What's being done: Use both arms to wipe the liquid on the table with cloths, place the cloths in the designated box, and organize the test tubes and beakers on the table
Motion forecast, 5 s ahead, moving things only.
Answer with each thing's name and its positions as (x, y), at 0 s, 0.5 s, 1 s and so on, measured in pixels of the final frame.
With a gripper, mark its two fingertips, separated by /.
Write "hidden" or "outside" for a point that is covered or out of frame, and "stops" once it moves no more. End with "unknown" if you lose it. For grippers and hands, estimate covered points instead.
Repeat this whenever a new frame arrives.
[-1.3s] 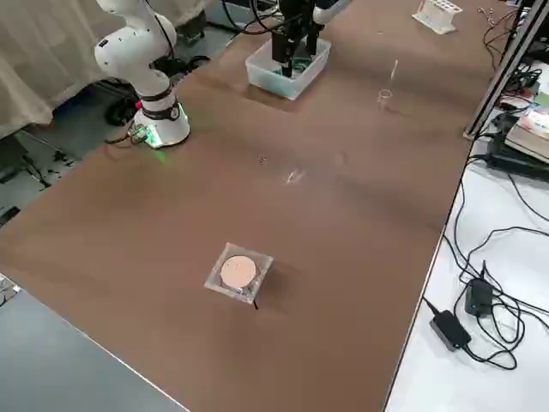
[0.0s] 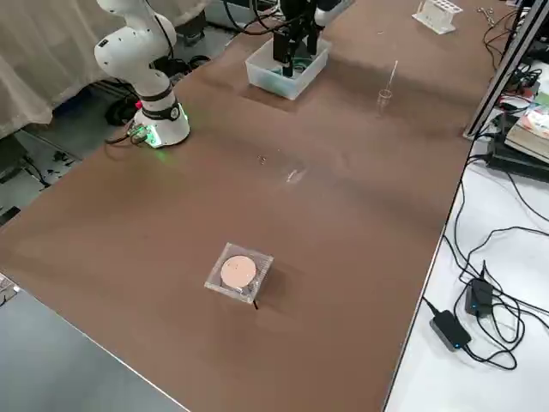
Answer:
dark green cloth: (298, 64) (297, 62) (295, 60) (294, 60) (295, 61) (303, 58) (337, 33) (359, 21) (366, 30) (372, 38) (372, 28)
robot's left gripper: outside (311, 3)/outside (302, 34)/(316, 27) (297, 53)/(311, 45) (299, 57)/(308, 51) (309, 53)/(310, 53) (342, 20)/(342, 19) (380, 9)/(380, 8) (388, 29)/(388, 28) (378, 39)/(378, 38) (377, 26)/(377, 25)
robot's right gripper: (289, 74)/(310, 54) (288, 76)/(307, 57) (296, 100)/(312, 81) (306, 76)/(321, 62) (295, 61)/(310, 49) (292, 60)/(308, 49) (289, 55)/(305, 45) (280, 57)/(296, 48) (276, 73)/(290, 68) (277, 78)/(289, 73) (277, 80)/(289, 76)

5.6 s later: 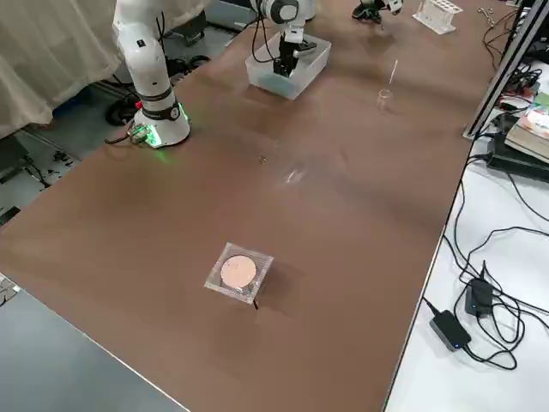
green cloth: (284, 76) (288, 70) (292, 63) (289, 85) (287, 107) (284, 130) (285, 144) (287, 158) (268, 181) (273, 171) (278, 161)
dark green cloth: (366, 13) (370, 29) (374, 45) (371, 36) (369, 27) (366, 17) (368, 10) (369, 3) (353, 1) (330, 11) (307, 21)
robot's left gripper: (371, 10)/(371, 9) (371, 21)/(371, 20) (382, 45)/(382, 44) (389, 48)/(389, 47) (384, 30)/(385, 29) (372, 13)/(372, 13) (375, 2)/(375, 1) outside outside outside (314, 10)/(315, 9)
robot's right gripper: (280, 83)/(286, 81) (283, 82)/(284, 81) (291, 56)/(292, 56) (302, 53)/(302, 53) (302, 79)/(303, 79) (283, 119)/(283, 119) (282, 130)/(283, 129) (284, 147)/(285, 146) (263, 184)/(264, 183) (266, 186)/(267, 185) (290, 150)/(291, 149)

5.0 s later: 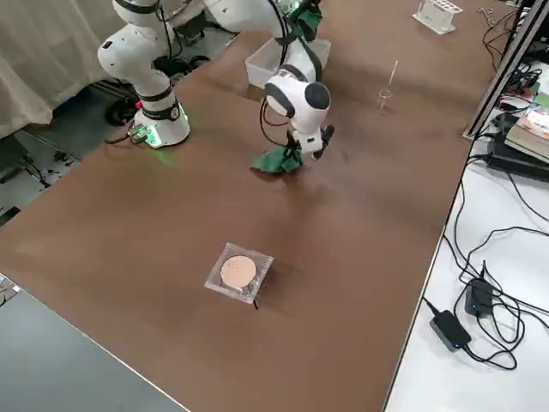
green cloth: (278, 161) (260, 168) (241, 175) (253, 166) (273, 153) (281, 153) (281, 163) (281, 172) (285, 140) (290, 98) (291, 61)
dark green cloth: (307, 21) (305, 39) (302, 56) (302, 60) (302, 60) hidden hidden hidden hidden hidden (302, 60)
robot's left gripper: (314, 10)/(315, 9) (314, 19)/(317, 16) (325, 16)/(333, 9) (377, 19)/(380, 13) (393, 44)/(394, 40) (401, 56)/(400, 53) (401, 69)/(399, 67) (402, 71)/(401, 70) (401, 71)/(401, 70) (399, 73)/(399, 71) (396, 74)/(396, 73)
robot's right gripper: (290, 150)/(291, 149) (287, 139)/(288, 138) (259, 165)/(260, 164) (257, 175)/(258, 174) (293, 138)/(294, 137) (286, 150)/(287, 150) (264, 184)/(264, 183) (272, 168)/(273, 167) (291, 117)/(292, 116) (294, 86)/(295, 85) (290, 48)/(291, 48)

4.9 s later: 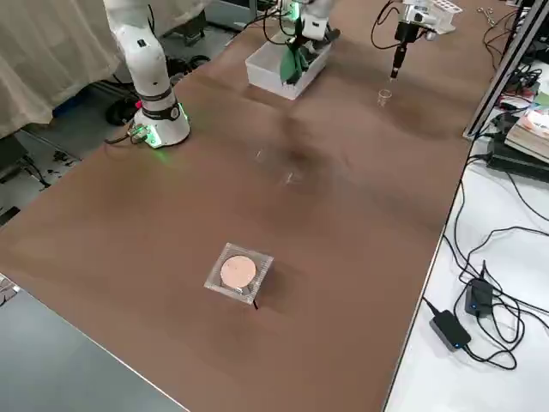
green cloth: (293, 64) (284, 50) (281, 52) (284, 66) stops
glass test tube: (389, 83) (390, 83) (391, 80) (393, 75) (403, 51) (415, 22) hidden hidden hidden hidden hidden
robot's left gripper: (396, 74)/(396, 73) (398, 74)/(397, 72) (400, 71)/(399, 70) (400, 62)/(400, 61) (404, 40)/(405, 39) outside outside outside outside outside outside
robot's right gripper: (292, 53)/(292, 52) (281, 35)/(282, 34) (279, 38)/(281, 37) (277, 38)/(290, 31) (295, 35)/(313, 26) (323, 52)/(339, 35) (348, 52)/(353, 30) (377, 61)/(374, 41) (390, 69)/(381, 47) (392, 85)/(375, 69) (387, 99)/(369, 88)

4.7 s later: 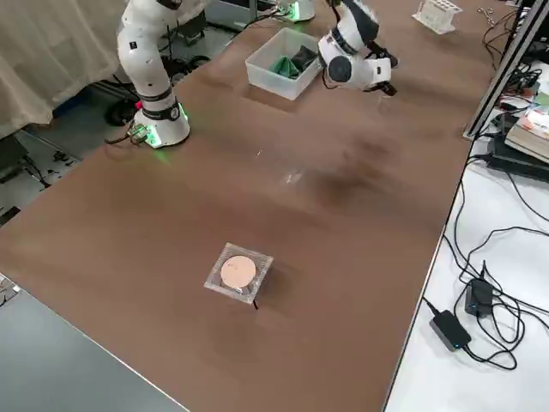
robot's right gripper: (392, 88)/(374, 74) (383, 105)/(365, 95) (388, 102)/(369, 93) (391, 99)/(373, 90) (393, 97)/(375, 89) (391, 99)/(374, 91) (389, 99)/(375, 93) (391, 97)/(381, 92) (397, 103)/(386, 99) (390, 113)/(377, 108) (353, 137)/(338, 132)

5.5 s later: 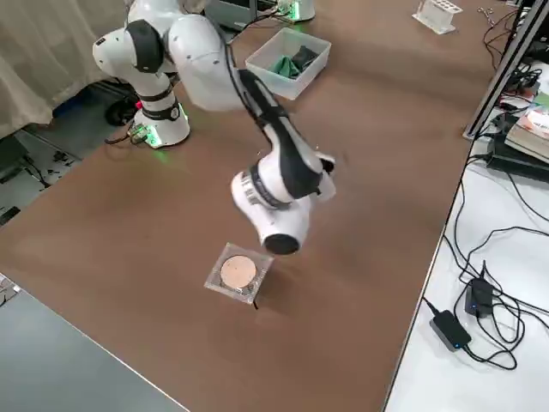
small glass beaker: hidden hidden (238, 216) (233, 236) (227, 247) stops
robot's right gripper: (315, 153)/(299, 147) (270, 186)/(253, 178) (249, 215)/(234, 203) (251, 241)/(238, 227) (234, 253)/(223, 237) (236, 256)/(223, 236) (234, 262)/(215, 234) (175, 260)/(158, 230) (219, 196)/(193, 167) (319, 144)/(291, 116) (373, 116)/(350, 89)

